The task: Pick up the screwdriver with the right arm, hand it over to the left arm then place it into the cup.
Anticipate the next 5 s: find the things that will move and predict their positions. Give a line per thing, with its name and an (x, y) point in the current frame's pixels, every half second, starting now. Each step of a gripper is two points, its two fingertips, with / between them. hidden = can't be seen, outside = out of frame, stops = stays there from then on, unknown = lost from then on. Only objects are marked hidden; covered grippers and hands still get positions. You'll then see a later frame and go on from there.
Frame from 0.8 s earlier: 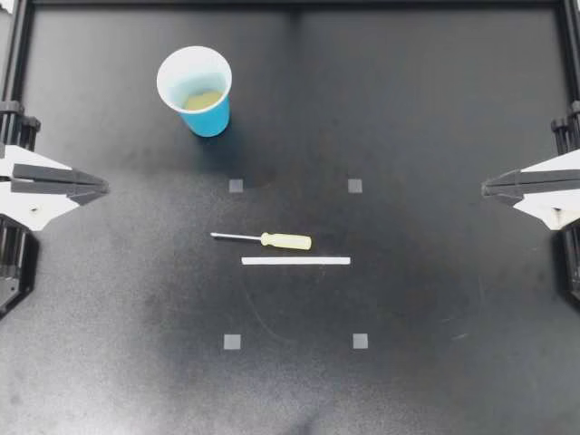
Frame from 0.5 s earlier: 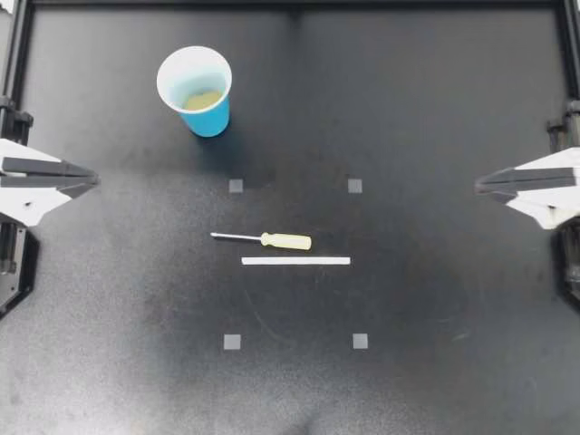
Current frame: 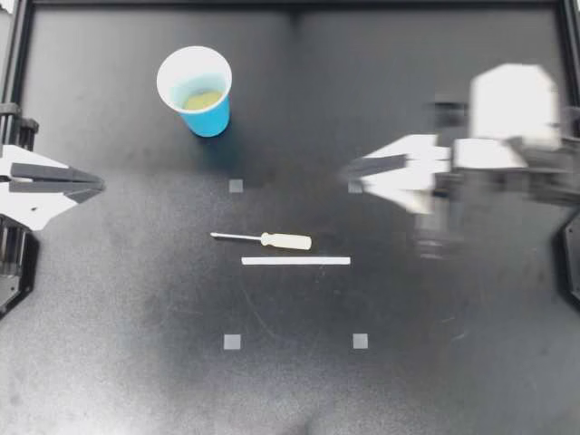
yellow-handled screwdriver: (270, 240) (270, 240) (270, 240) (270, 240) (268, 241) (267, 241) (259, 224) (243, 213) (233, 212) (230, 211) (226, 204)
robot's left gripper: (88, 181)/(88, 189) (91, 186)/(91, 194) (93, 188)/(93, 196) (94, 189)/(93, 197) (94, 189)/(93, 197) (112, 189)/(111, 206) (158, 171)/(155, 229) (197, 168)/(195, 225) (211, 183)/(210, 204) (210, 192)/(210, 196) (208, 195)/(208, 199)
robot's right gripper: (345, 172)/(345, 172) (283, 205)/(283, 201) (265, 245)/(272, 197) (267, 257)/(272, 214) (272, 244)/(273, 231) (271, 244)/(272, 236) (268, 220)/(269, 212) (249, 215)/(250, 206) (244, 216)/(244, 207) (243, 224)/(245, 197) (257, 235)/(262, 172)

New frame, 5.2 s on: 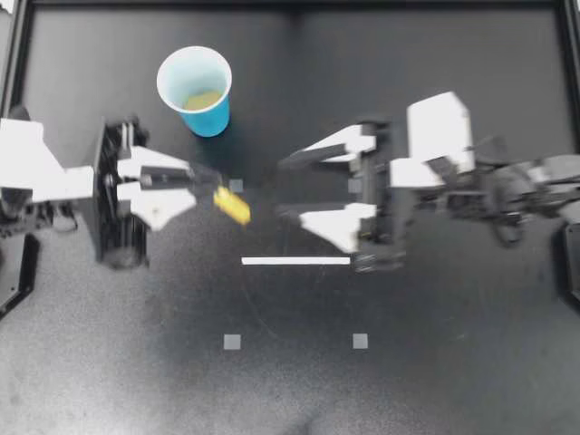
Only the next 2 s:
yellow-handled screwdriver: (224, 198) (190, 80) (195, 74) (196, 86) (197, 97)
robot's left gripper: (204, 178)/(204, 183) (172, 61)/(174, 65) (176, 38)/(183, 47) (177, 35)/(202, 76) (211, 141)/(217, 195)
robot's right gripper: (290, 218)/(295, 154) (328, 210)/(331, 145) (327, 211)/(330, 146) stops

